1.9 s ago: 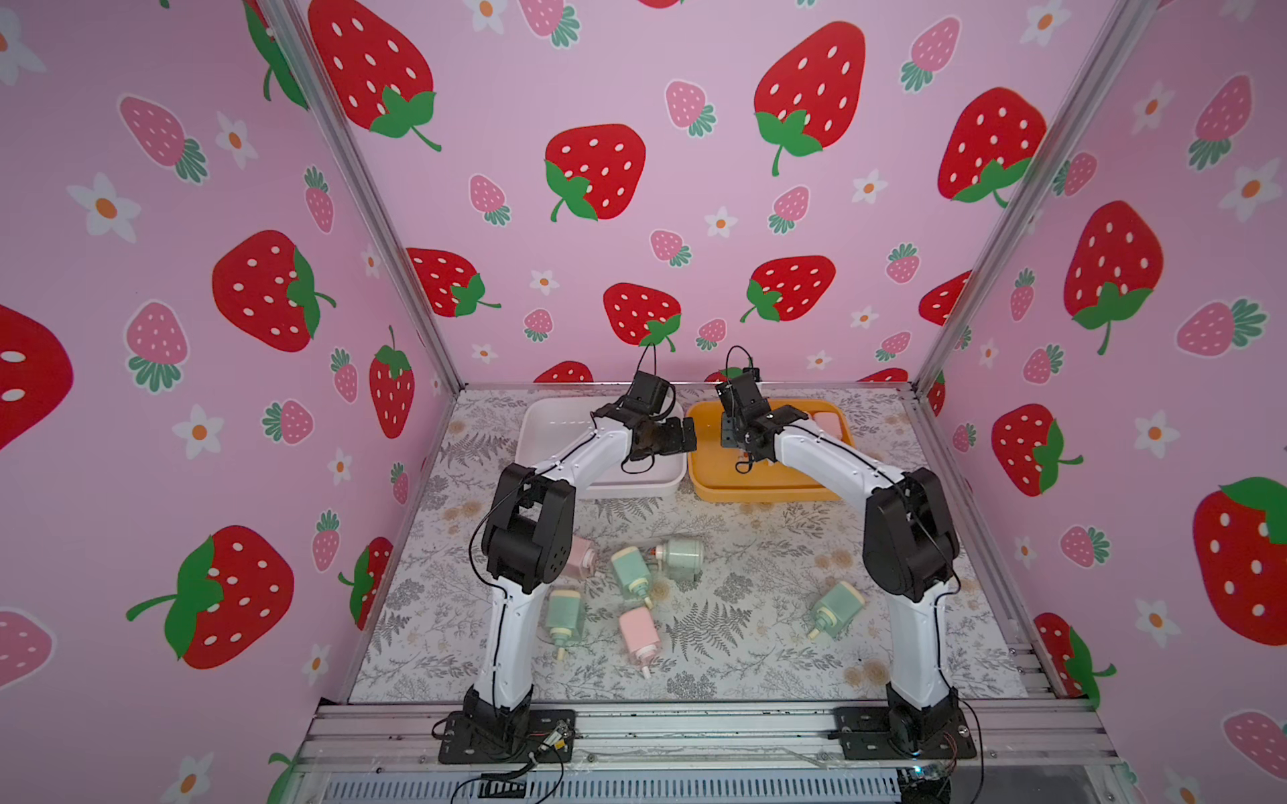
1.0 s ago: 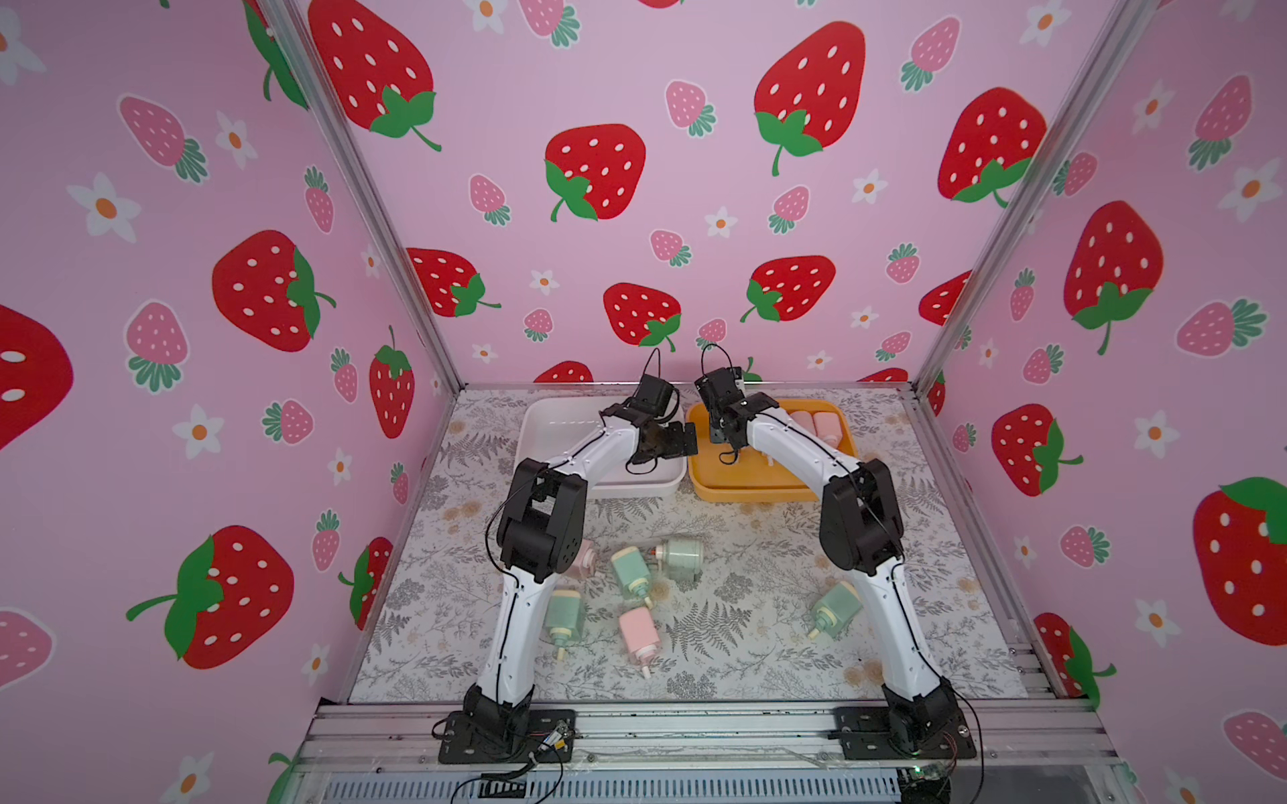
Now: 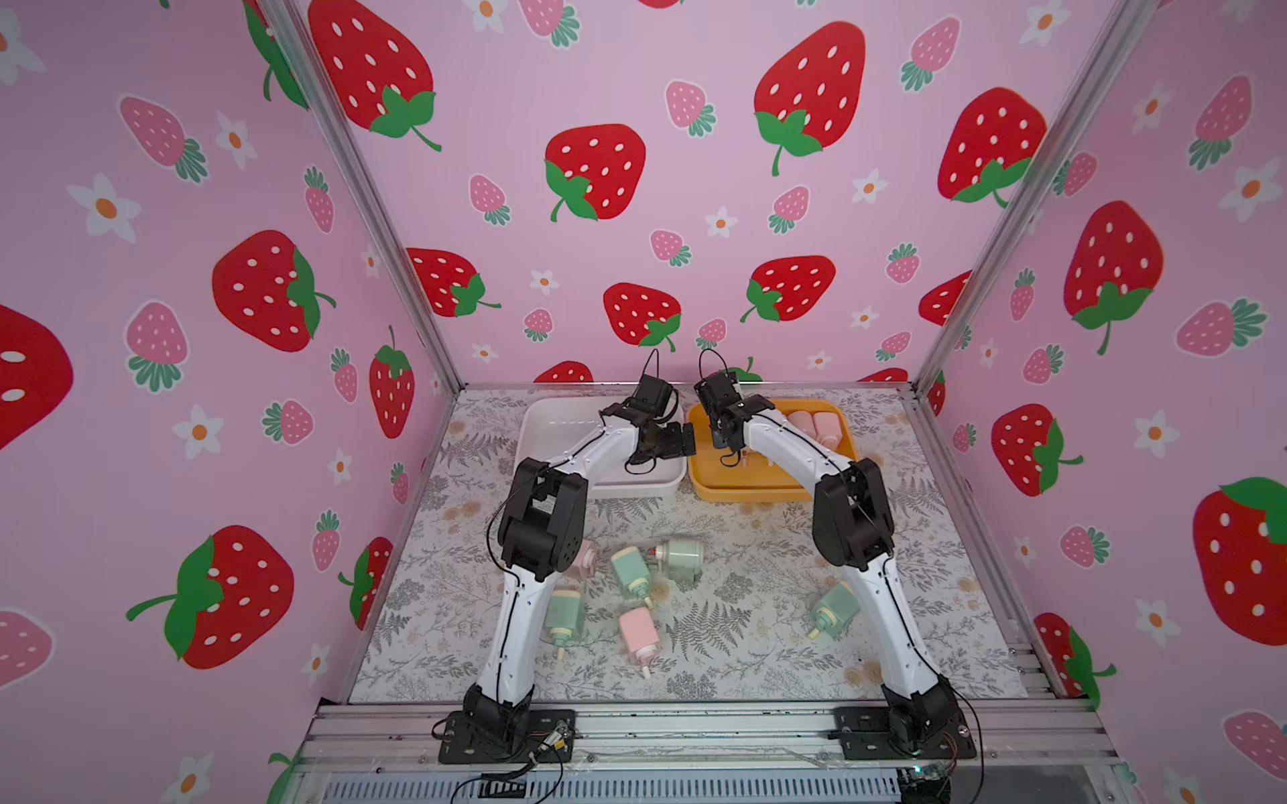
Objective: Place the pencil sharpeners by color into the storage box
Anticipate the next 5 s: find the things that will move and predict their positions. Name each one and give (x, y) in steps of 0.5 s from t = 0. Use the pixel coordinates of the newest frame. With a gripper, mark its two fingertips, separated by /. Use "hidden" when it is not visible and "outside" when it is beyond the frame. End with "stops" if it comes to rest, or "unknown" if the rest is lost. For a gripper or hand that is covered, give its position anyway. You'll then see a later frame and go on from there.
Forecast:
robot's left gripper: (653, 454)/(693, 446) (653, 453)/(693, 445) (654, 454)/(693, 446) (654, 454)/(693, 446) (654, 454)/(693, 446) (654, 454)/(693, 446) (654, 454)/(693, 446) (652, 450)/(692, 442) (633, 472)/(675, 463) (605, 506)/(650, 496) (595, 521)/(640, 510)
robot's right gripper: (731, 429)/(755, 426) (732, 430)/(761, 425) (732, 429)/(761, 423) (728, 413)/(769, 404) (734, 424)/(771, 411) (736, 428)/(773, 413) (735, 427)/(774, 413) (733, 417)/(777, 407) (710, 455)/(757, 450) (673, 550)/(718, 529) (632, 637)/(667, 592)

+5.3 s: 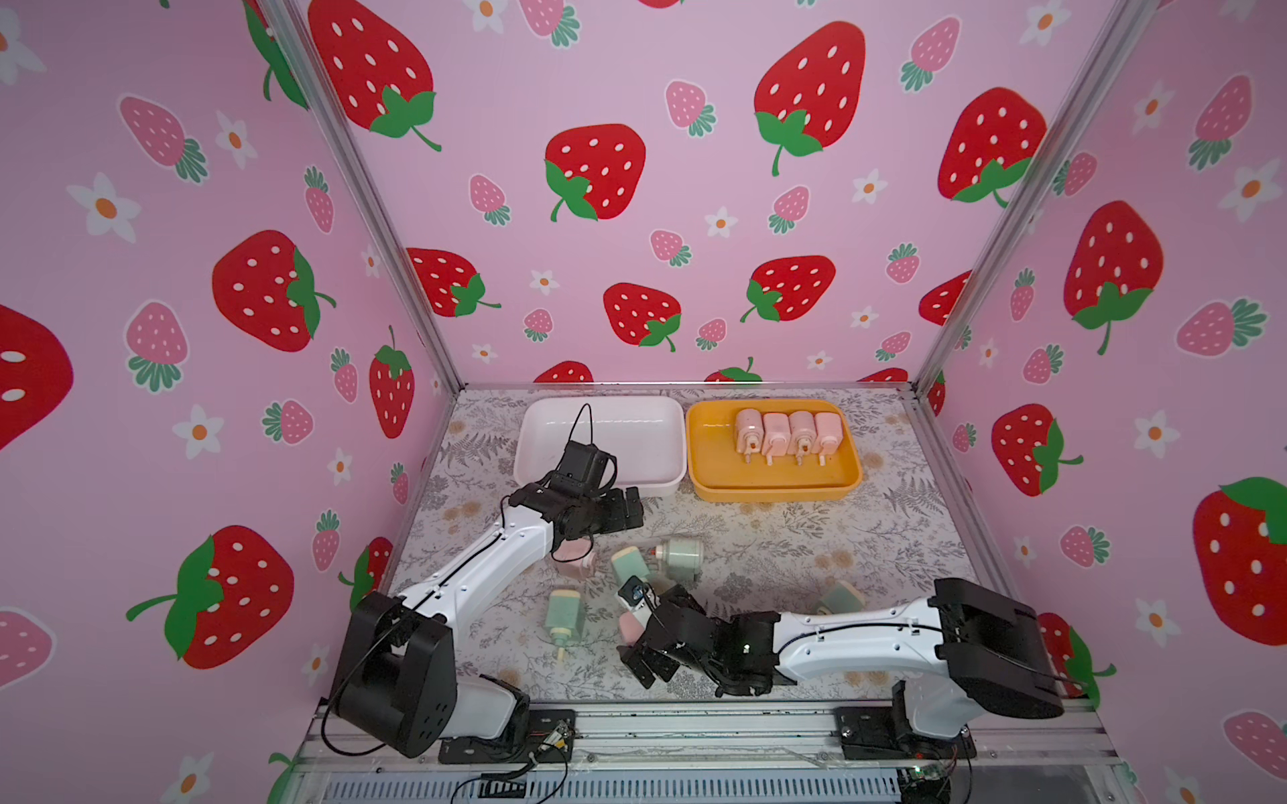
pink pencil sharpener: (640, 635) (640, 635) (641, 635) (641, 635) (641, 634) (643, 635) (661, 605) (697, 547) (718, 478) hidden hidden
robot's left gripper: (595, 521)/(641, 510) (596, 522)/(641, 511) (596, 521)/(642, 510) (596, 522)/(642, 511) (597, 522)/(642, 511) (597, 523)/(643, 512) (603, 523)/(647, 511) (610, 519)/(654, 507) (626, 502)/(668, 491) (639, 476)/(681, 467) (652, 454)/(693, 447)
robot's right gripper: (621, 648)/(655, 602) (632, 644)/(668, 600) (633, 653)/(663, 611) (632, 645)/(659, 611) (634, 642)/(652, 617) (633, 646)/(650, 620) (650, 626)/(666, 601) (690, 557)/(708, 539) (706, 476)/(731, 471) (711, 426)/(736, 425) (705, 419)/(730, 419)

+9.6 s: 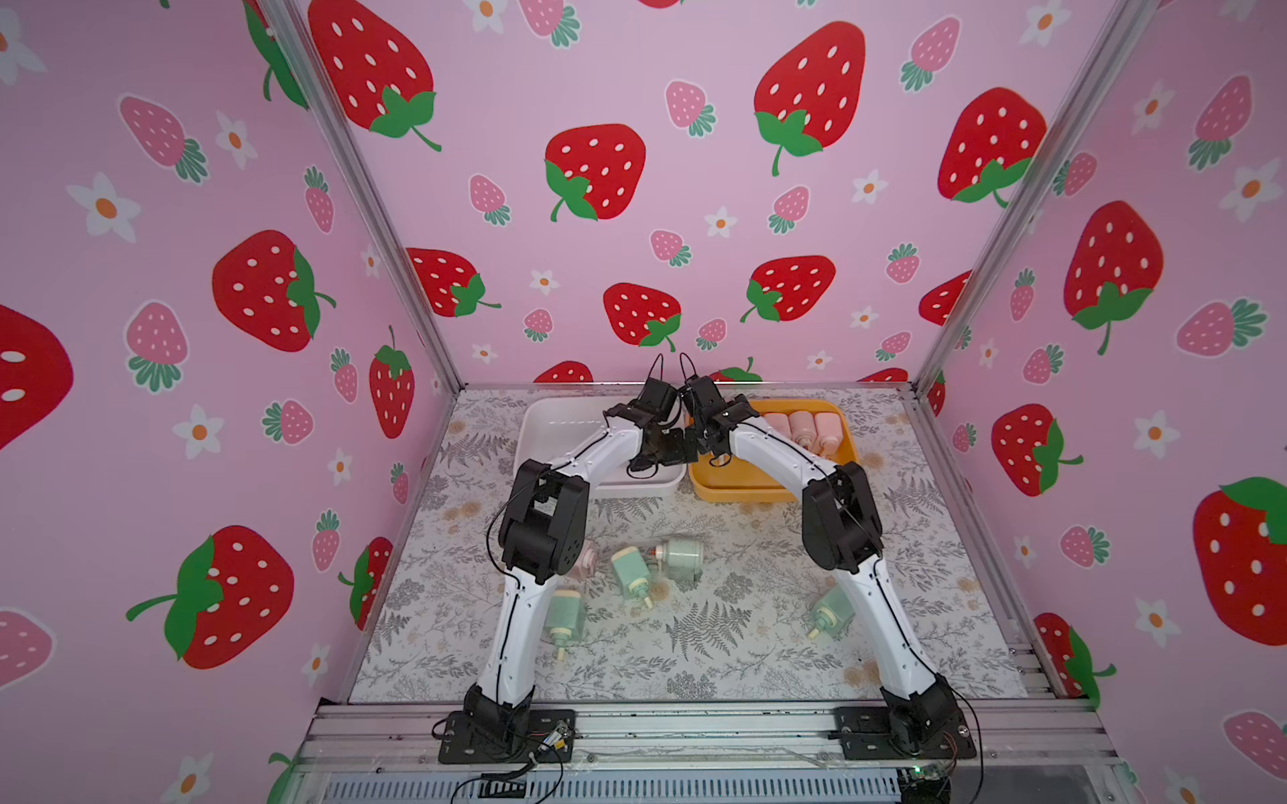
robot's left gripper: (654, 462)/(694, 455) (654, 463)/(694, 455) (637, 460)/(681, 452) (589, 492)/(636, 476) (534, 549)/(571, 510) (548, 571)/(573, 531) (548, 567)/(569, 530) (554, 563)/(570, 534) (553, 558)/(570, 530) (553, 553)/(567, 523) (563, 553)/(576, 522)
robot's right gripper: (708, 430)/(743, 409) (708, 432)/(742, 411) (717, 428)/(761, 414) (716, 456)/(759, 443) (712, 507)/(744, 481) (711, 514)/(740, 484) (709, 517)/(738, 485) (707, 519)/(735, 487) (680, 527)/(705, 491) (604, 559)/(621, 510) (578, 561)/(589, 521)

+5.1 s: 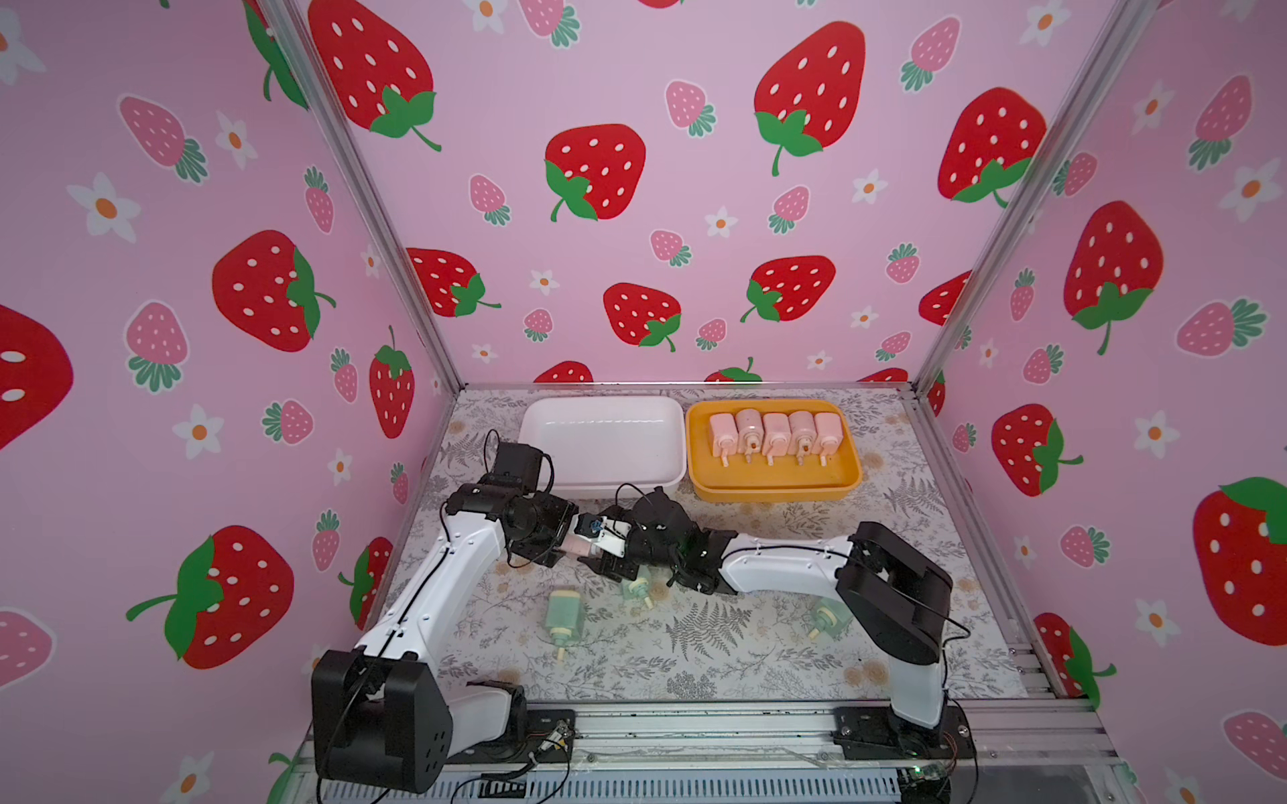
pink pencil sharpener: (575, 541) (575, 541) (590, 535) (657, 505) (724, 476) (759, 466) stops
robot's left gripper: (564, 552)/(576, 521) (562, 555)/(573, 523) (554, 557)/(575, 508) (544, 525)/(575, 485) (565, 504)/(598, 473) (573, 475)/(608, 449) (587, 473)/(622, 449) (599, 465)/(635, 443) (601, 476)/(638, 456) (591, 499)/(630, 480) (600, 494)/(640, 481)
robot's right gripper: (579, 560)/(588, 522) (576, 560)/(583, 530) (588, 555)/(594, 526) (666, 495)/(676, 469) (745, 462)/(754, 440) (759, 473)/(763, 452) (754, 484)/(756, 463) (755, 481)/(755, 460) (755, 486)/(755, 457) (748, 479)/(757, 434) (751, 458)/(790, 439)

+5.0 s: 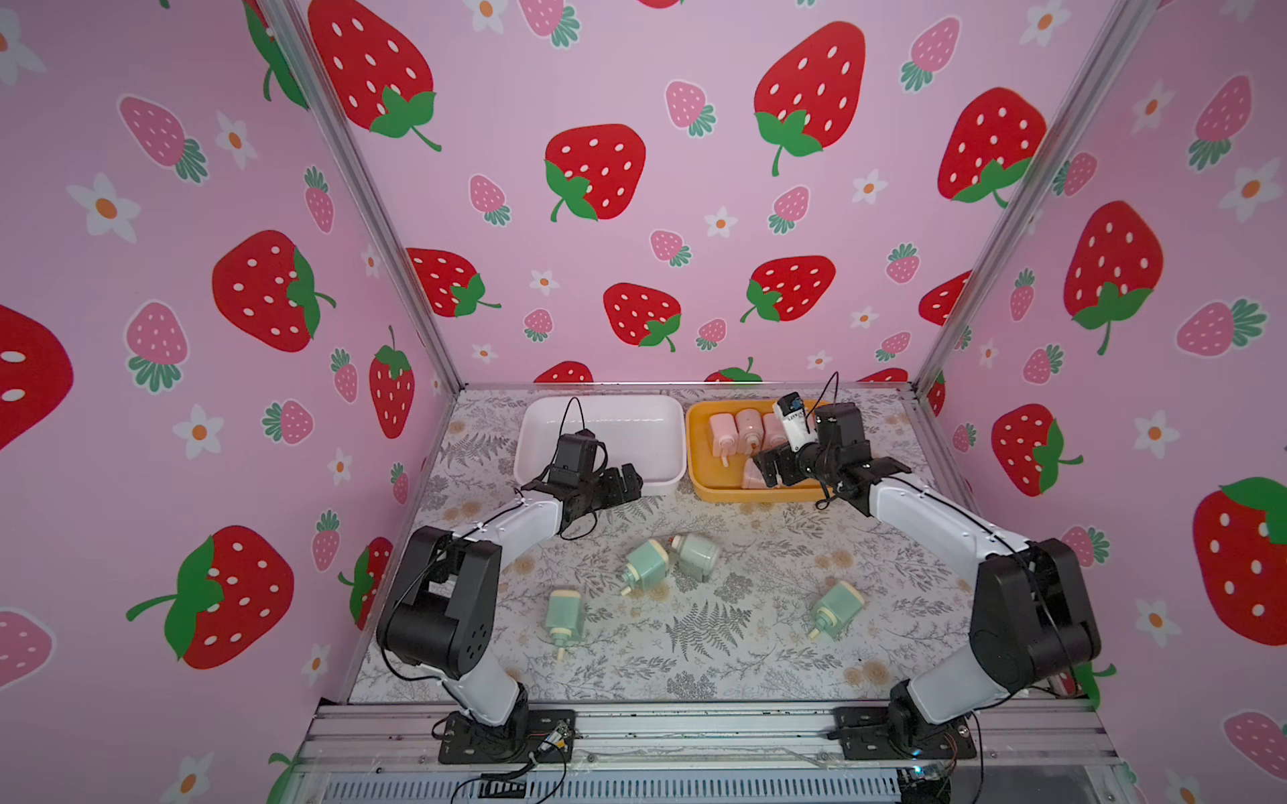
robot's left gripper: (602, 495)/(641, 481) (627, 485)/(669, 482) (628, 520)/(676, 525) (621, 525)/(669, 530) (620, 521)/(668, 528) (622, 514)/(669, 523) (634, 516)/(680, 530) (670, 530)/(708, 557) (685, 527)/(714, 553) stops
robot's right gripper: (752, 457)/(791, 440) (723, 512)/(753, 485) (712, 574)/(734, 535) (704, 571)/(727, 531) (705, 573)/(727, 533) (711, 558)/(736, 522) (725, 543)/(755, 508) (736, 533)/(774, 502) (747, 536)/(789, 509) stops

